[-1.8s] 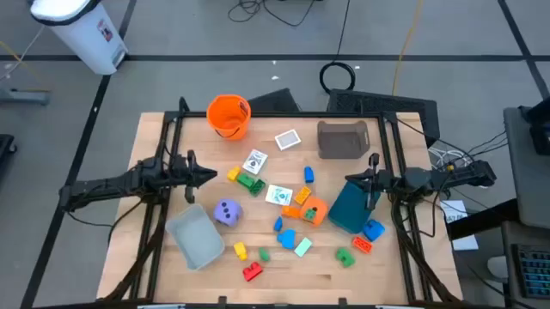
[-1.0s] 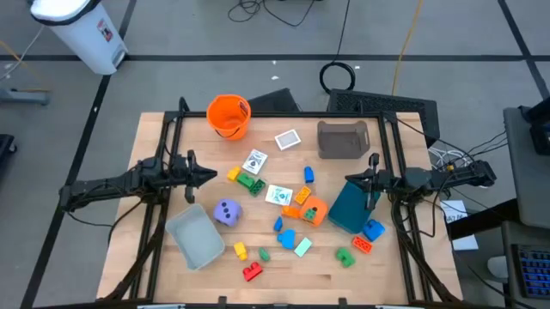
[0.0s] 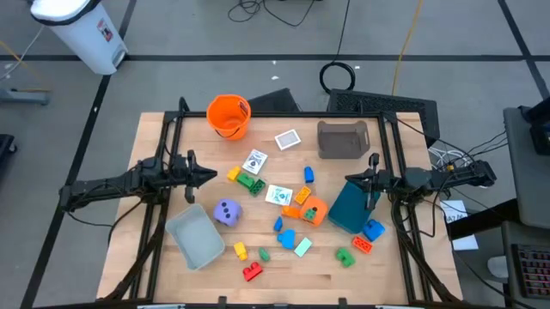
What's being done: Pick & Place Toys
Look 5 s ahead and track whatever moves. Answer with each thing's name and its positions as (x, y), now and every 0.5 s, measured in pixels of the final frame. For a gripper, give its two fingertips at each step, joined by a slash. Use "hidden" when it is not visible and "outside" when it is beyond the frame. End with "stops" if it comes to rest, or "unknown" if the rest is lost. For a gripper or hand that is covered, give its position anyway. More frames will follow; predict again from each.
robot's left gripper: (218, 173)/(218, 174) (218, 173)/(218, 174) (218, 173)/(218, 174) (218, 172)/(218, 174) (209, 159)/(209, 162) (218, 148)/(219, 150) (250, 160)/(250, 162) (258, 161)/(258, 163) (273, 148)/(273, 150) (281, 143)/(282, 148) (284, 150)/(285, 165)
robot's right gripper: (345, 180)/(345, 180) (345, 180)/(345, 180) (346, 177)/(346, 177) (350, 167)/(350, 166) (351, 163)/(351, 163) (327, 164)/(327, 164) (300, 169)/(300, 169) (298, 190)/(298, 187) (309, 215)/(306, 199) (310, 221)/(307, 205) (310, 224)/(307, 207)

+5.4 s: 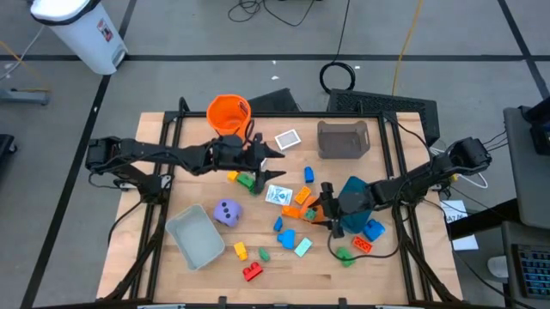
small green block: (310, 214) (310, 214) (310, 214) (308, 212) (307, 203) (311, 182) (330, 127) (333, 123) (329, 131) (328, 139) (328, 141)
robot's left gripper: (285, 157)/(287, 173) (286, 159)/(287, 175) (286, 159)/(287, 175) (285, 160)/(286, 176) (285, 160)/(286, 176) (281, 162)/(282, 177) (277, 157)/(278, 172) (274, 161)/(275, 176) (273, 162)/(275, 177) (272, 163)/(273, 177) (275, 154)/(278, 168)
robot's right gripper: (311, 223)/(308, 208) (310, 221)/(308, 207) (309, 221)/(307, 206) (305, 221)/(302, 208) (303, 218)/(301, 206) (306, 184)/(307, 172) (328, 125)/(335, 116) (323, 127)/(329, 120) (324, 129)/(331, 121) (323, 124)/(331, 115) (327, 145)/(327, 135)

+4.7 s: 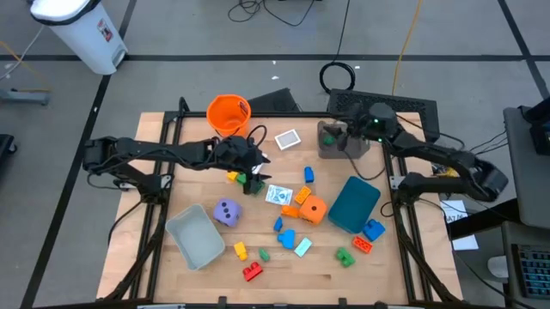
robot's left gripper: (271, 161)/(272, 175) (285, 164)/(286, 179) (301, 178)/(302, 194) (300, 175)/(301, 191) (299, 171)/(301, 187) (300, 180)/(300, 194) (293, 230)/(287, 246) (283, 247)/(278, 265) (268, 254)/(262, 273) (274, 236)/(270, 254) (267, 203)/(265, 220)
robot's right gripper: (324, 127)/(328, 117) (323, 162)/(321, 152) (328, 179)/(325, 165) (329, 185)/(327, 172) (329, 185)/(327, 172) (329, 185)/(327, 172) (329, 185)/(327, 172) (329, 185)/(327, 172) (329, 185)/(327, 172) (329, 185)/(327, 172) (329, 177)/(328, 166)

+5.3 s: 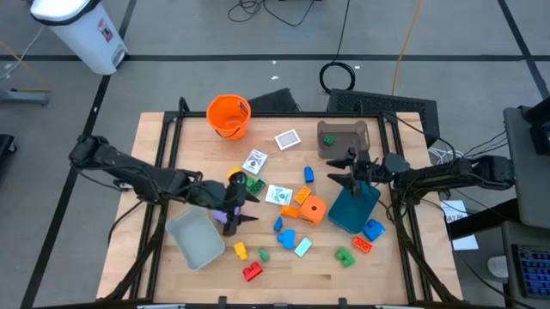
robot's left gripper: (261, 202)/(259, 219) (256, 218)/(255, 235) (257, 218)/(256, 237) (271, 188)/(272, 207) (264, 149)/(269, 164) (236, 147)/(245, 156) (235, 159)/(245, 168) (232, 164)/(242, 173) (230, 168)/(239, 176) stops
robot's right gripper: (328, 177)/(327, 166) (331, 183)/(325, 174) (313, 210)/(311, 193) (298, 215)/(298, 198) (308, 196)/(310, 180) (309, 191)/(312, 176) stops

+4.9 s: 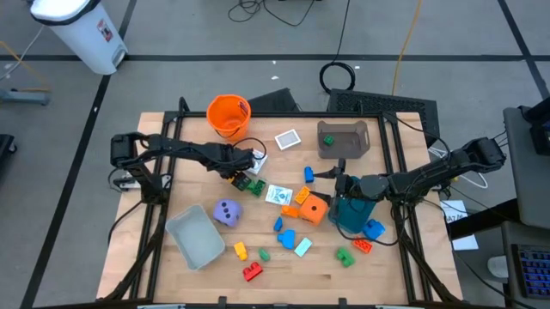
yellow block: (234, 173) (234, 173) hidden (247, 160) (271, 172) (290, 180) (294, 181) (295, 180) (295, 179) (295, 179) (302, 170)
robot's left gripper: (228, 171)/(237, 179) (229, 169)/(236, 176) (229, 162)/(234, 167) (250, 161)/(253, 167) (275, 171)/(276, 178) (294, 179)/(295, 188) (297, 178)/(297, 188) (299, 178)/(299, 187) (300, 173)/(300, 183) (299, 171)/(300, 184) (297, 164)/(298, 182)
robot's right gripper: (310, 191)/(313, 176) (310, 191)/(313, 176) (309, 190)/(312, 175) (309, 190)/(309, 173) (301, 188)/(300, 172) (292, 188)/(291, 173) (294, 189)/(293, 174) (294, 186)/(293, 177) (294, 183)/(294, 176) (294, 184)/(294, 178) (297, 179)/(297, 172)

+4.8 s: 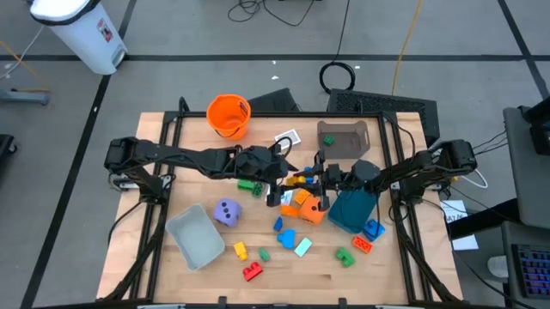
yellow block: (296, 180) (311, 154) (326, 131) (328, 130) (327, 133) stops
robot's left gripper: (299, 168)/(299, 185) (288, 161)/(288, 179) (278, 148)/(280, 164) (279, 144)/(282, 158) (282, 156)/(283, 171) (280, 153)/(281, 168) (273, 160)/(275, 173) (272, 169)/(275, 184) (272, 166)/(276, 181) (272, 166)/(276, 181) (265, 146)/(274, 158)
robot's right gripper: (295, 184)/(294, 177) (304, 159)/(305, 153) (323, 125)/(325, 120) (321, 126)/(323, 123) (318, 129)/(321, 126) (318, 126)/(323, 120) (309, 146)/(309, 139) (302, 180)/(304, 170) (297, 186)/(299, 176) stops

